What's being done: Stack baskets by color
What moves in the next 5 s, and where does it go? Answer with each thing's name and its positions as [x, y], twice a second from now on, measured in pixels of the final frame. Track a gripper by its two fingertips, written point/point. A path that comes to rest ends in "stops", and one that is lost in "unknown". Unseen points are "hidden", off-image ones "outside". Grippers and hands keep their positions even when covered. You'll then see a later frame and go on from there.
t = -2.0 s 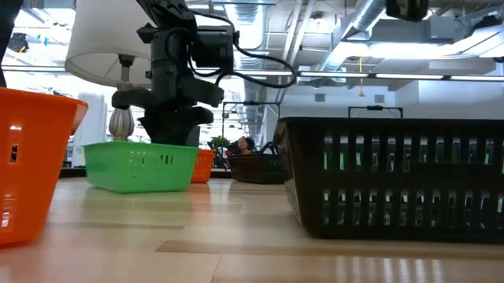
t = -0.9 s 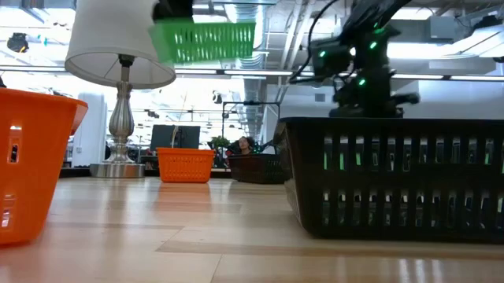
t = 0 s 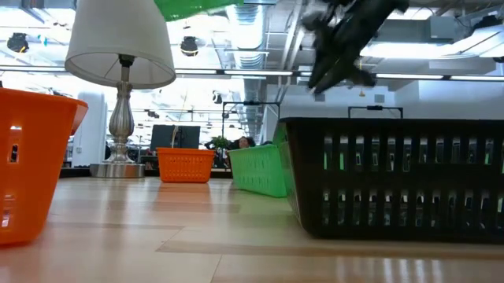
green plastic basket: [197, 2] [245, 44] [284, 89] [284, 120] [282, 125] [279, 129] [280, 129] [274, 153] [272, 165] stops
robot's left gripper: [181, 1]/[181, 1] [211, 53]/[211, 53] [251, 98]/[251, 97] [251, 125]/[251, 124] [245, 128]/[245, 128] [242, 132]/[242, 132] [242, 132]/[242, 132] [235, 135]/[250, 129] [228, 126]/[248, 121] [202, 64]/[219, 54] [137, 19]/outside
robot's right gripper: [306, 89]/[313, 95] [364, 29]/[370, 37] [374, 25]/[379, 33] [376, 23]/[381, 32] [380, 17]/[384, 27] [380, 17]/[384, 27] [380, 17]/[384, 27] [380, 17]/[384, 27] [381, 18]/[385, 27] [436, 36]/[440, 45] outside

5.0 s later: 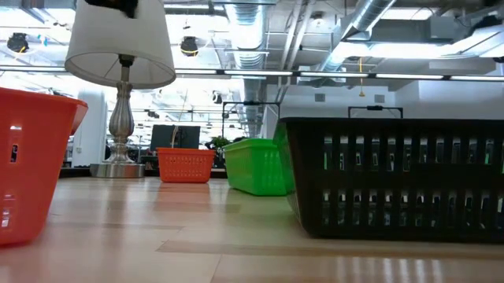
orange plastic basket: [12, 165] [12, 165] [34, 165] [56, 165] [79, 165] [151, 62] [183, 84] [192, 117] [187, 136] [188, 152] [191, 160]
robot's left gripper: [137, 19]/outside [124, 29]/outside [107, 124]/[40, 113] [85, 171]/[48, 169] [87, 164]/[87, 164] [149, 55]/[149, 55] [156, 93]/[156, 93] [167, 115]/[167, 115] [162, 139]/[162, 139] [163, 146]/[165, 146] [162, 142]/[181, 140]

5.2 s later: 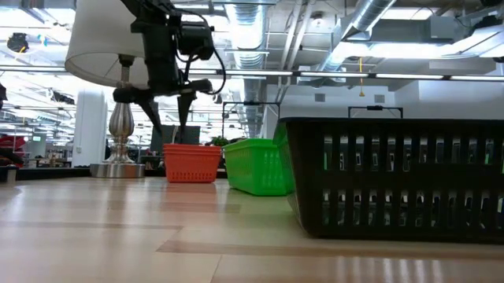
green plastic basket: [354, 167] [354, 167] [354, 167] [366, 167] [378, 167] [378, 167] [378, 167] [378, 166] [378, 165] [361, 124] [314, 84]
robot's left gripper: [162, 135]/[182, 133] [204, 83]/[220, 75] [223, 58]/[238, 45] [228, 66]/[241, 55] [284, 101]/[296, 89] [329, 135]/[342, 130] [346, 149]/[360, 146] [345, 165]/[357, 164] [348, 170]/[348, 170] [341, 125]/[341, 125] [271, 95]/[271, 95]
robot's right gripper: outside outside [495, 165]/outside [348, 133]/[357, 138] [384, 37]/[394, 48] [471, 42]/[489, 54] outside outside outside outside outside

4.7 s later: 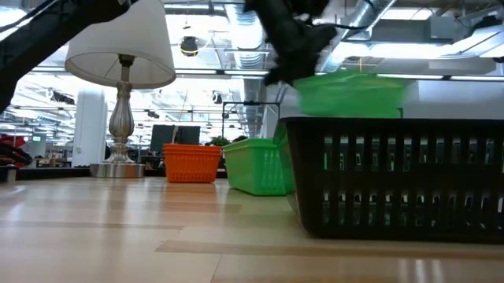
green plastic basket: [272, 165] [272, 165] [272, 165] [271, 166] [263, 165] stops
green plastic basket: [272, 169] [272, 169] [272, 169] [271, 170] [263, 170] stops
green plastic basket: [350, 97] [290, 76] [273, 99] [265, 117] [261, 150] [261, 158] stops
black plastic basket: [406, 178] [406, 178] [406, 178] [406, 178] [406, 178] [406, 178] [406, 178] [406, 178] [400, 169] [395, 143] [468, 181]
robot's left gripper: [317, 103]/[317, 103] [264, 82]/[264, 82] [245, 95]/[245, 95] [235, 123]/[235, 123] [238, 135]/[240, 134] [246, 97]/[251, 92] [312, 77]/[316, 61] [328, 85]/[338, 68] [332, 132]/[345, 123] [330, 143]/[342, 137] [369, 56]/[383, 42]

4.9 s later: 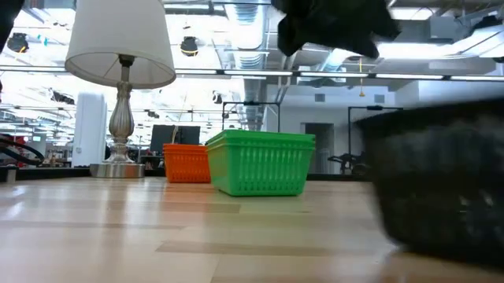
black plastic basket: [465, 181] [482, 183] [486, 172] [432, 107] [375, 53] [299, 41] [284, 86] [280, 128] [276, 139] [274, 140] [271, 143]
robot's left gripper: [378, 54]/[392, 39] [400, 87]/[427, 66] [432, 179]/[480, 169] [430, 130]/[431, 130] [297, 50]/[297, 50] [260, 29]/[260, 29] [272, 80]/[272, 80] [262, 130]/[262, 130] [253, 137]/[253, 137] [248, 133]/[248, 133] [243, 135]/[243, 135]

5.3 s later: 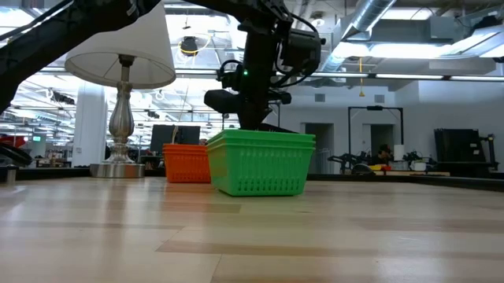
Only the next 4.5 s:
robot's left gripper: [245, 136]/[245, 136] [244, 136]/[244, 136] [242, 136]/[246, 136] [244, 140]/[252, 138] [257, 94]/[266, 93] outside outside outside [120, 3]/outside [121, 62]/[119, 51]
robot's right gripper: outside outside outside outside outside outside outside outside [429, 18]/[423, 30] [431, 22]/[421, 35]

